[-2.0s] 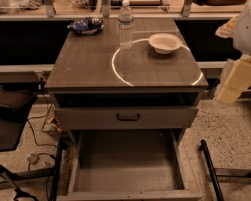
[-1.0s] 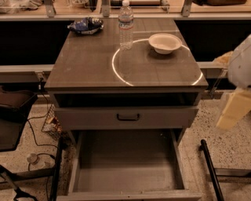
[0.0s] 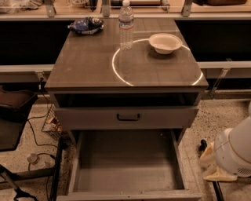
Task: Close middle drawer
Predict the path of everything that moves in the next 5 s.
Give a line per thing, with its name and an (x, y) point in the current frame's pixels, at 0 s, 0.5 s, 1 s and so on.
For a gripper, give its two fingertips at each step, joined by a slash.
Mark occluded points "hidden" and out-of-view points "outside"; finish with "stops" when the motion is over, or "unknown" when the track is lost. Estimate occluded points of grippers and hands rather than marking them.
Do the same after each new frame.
grey drawer with black handle: (128, 167) (128, 167) (128, 167) (128, 167) (128, 167) (128, 167) (128, 167) (128, 166) (128, 163) (128, 160) (128, 157)
robot gripper: (200, 161)/(204, 177) (198, 179)/(201, 188) (197, 179)/(201, 190) (187, 191)/(190, 197) outside outside outside outside (160, 195)/(162, 199) (151, 191)/(153, 197) (147, 188)/(149, 195)

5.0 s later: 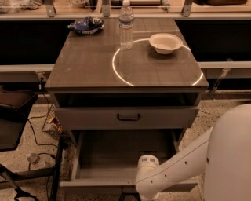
grey drawer with black handle: (128, 157) (128, 153) (128, 152) (128, 152) (128, 152) (128, 152) (128, 152) (128, 150) (127, 144) stops
robot gripper: (147, 188)/(149, 195) (145, 184)/(147, 191) (145, 182)/(146, 189) (145, 181)/(147, 188) (145, 181)/(147, 188) (145, 181)/(147, 188) (145, 181)/(147, 188) (145, 177)/(148, 197) (145, 170)/(148, 199) (144, 171)/(148, 199) (145, 173)/(148, 196)

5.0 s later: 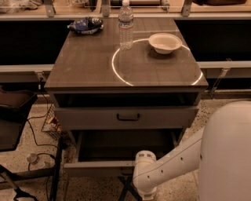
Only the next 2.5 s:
grey drawer with black handle: (127, 144) (127, 144) (127, 144) (127, 137) (127, 129) (127, 129)
robot gripper: (145, 173)/(148, 196) (147, 176)/(148, 187) (150, 169)/(151, 175) (151, 162)/(151, 168) (154, 153)/(154, 158) (151, 152)/(151, 158)

